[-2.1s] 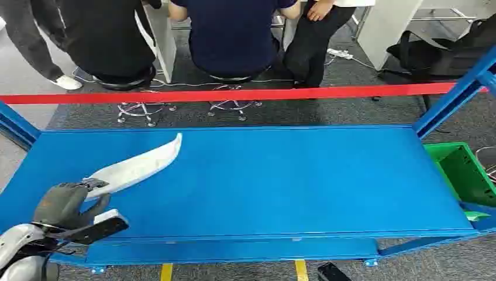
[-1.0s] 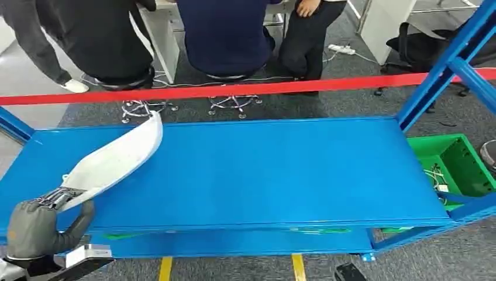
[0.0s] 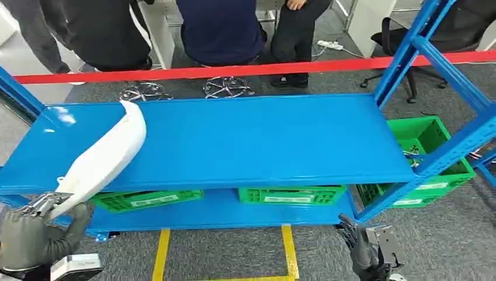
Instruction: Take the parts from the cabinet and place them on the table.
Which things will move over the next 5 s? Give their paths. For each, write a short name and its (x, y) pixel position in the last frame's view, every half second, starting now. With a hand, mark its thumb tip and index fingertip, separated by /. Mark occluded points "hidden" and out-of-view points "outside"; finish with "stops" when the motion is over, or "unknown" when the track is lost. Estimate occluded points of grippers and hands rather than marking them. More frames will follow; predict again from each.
white curved plastic part: (105, 158) (107, 156) (110, 157) (128, 153) (145, 150) (154, 148) (161, 146) (170, 146) (180, 146) (189, 145) (192, 144)
left robot hand: (81, 205)/(71, 195) (81, 203)/(71, 194) (83, 204)/(73, 194) (96, 200)/(84, 189) (110, 196)/(99, 184) (117, 193)/(107, 181) (124, 191)/(114, 179) (131, 193)/(122, 179) (137, 193)/(129, 179) (143, 193)/(135, 179) (147, 190)/(139, 177)
right robot hand: (360, 227)/(342, 215) (359, 229)/(340, 215) (365, 227)/(348, 213) (373, 228)/(355, 213) (388, 232)/(371, 217) (398, 240)/(381, 224) (404, 247)/(388, 231) (407, 250)/(393, 233) (407, 252)/(396, 235) (409, 255)/(399, 238) (413, 259)/(404, 243)

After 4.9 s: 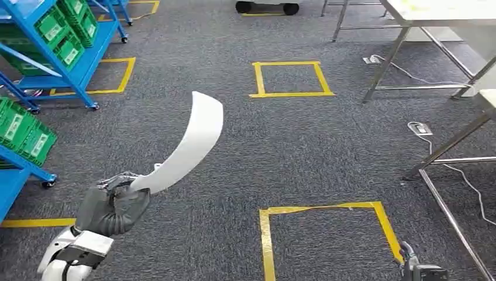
white curved plastic part: (192, 144) (193, 144) (194, 144) (195, 145) (195, 145) (192, 147) (193, 149) (192, 151) (197, 150) stops

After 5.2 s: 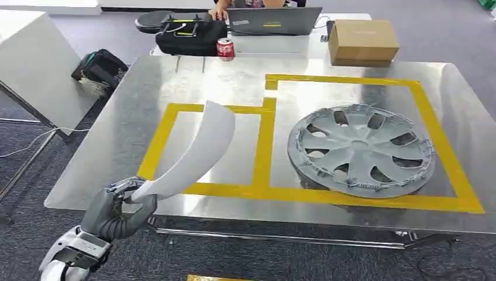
white curved plastic part: (201, 151) (197, 151) (200, 148) (209, 147) (219, 155) (222, 161) (207, 154) (213, 140) (226, 123) (269, 107) (318, 98)
left robot hand: (153, 196)/(145, 181) (151, 191)/(144, 177) (166, 178)/(163, 166) (184, 169)/(186, 159) (195, 181)/(199, 154) (186, 187)/(176, 144) (139, 186)/(130, 145) (61, 188)/(74, 153) (50, 201)/(78, 176) (66, 205)/(95, 187) (77, 206)/(104, 188)

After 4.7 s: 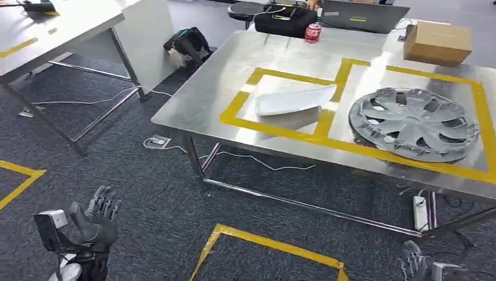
white curved plastic part: (295, 101) (333, 96) (404, 111) hidden hidden hidden hidden hidden hidden hidden hidden
left robot hand: (74, 204)/(102, 187) (79, 206)/(106, 189) (78, 206)/(106, 189) (79, 206)/(106, 189) (80, 206)/(107, 189) (83, 207)/(109, 190) (83, 207)/(108, 190) (84, 207)/(108, 190) (84, 206)/(108, 190) (89, 207)/(113, 191) (84, 207)/(107, 190)
right robot hand: (427, 258)/(409, 241) (419, 251)/(404, 237) (414, 253)/(400, 237) (412, 253)/(398, 238) (412, 254)/(398, 238) (414, 253)/(400, 237) (414, 253)/(399, 238) (414, 253)/(399, 238) (414, 253)/(399, 239) (417, 251)/(403, 238) (412, 250)/(396, 235)

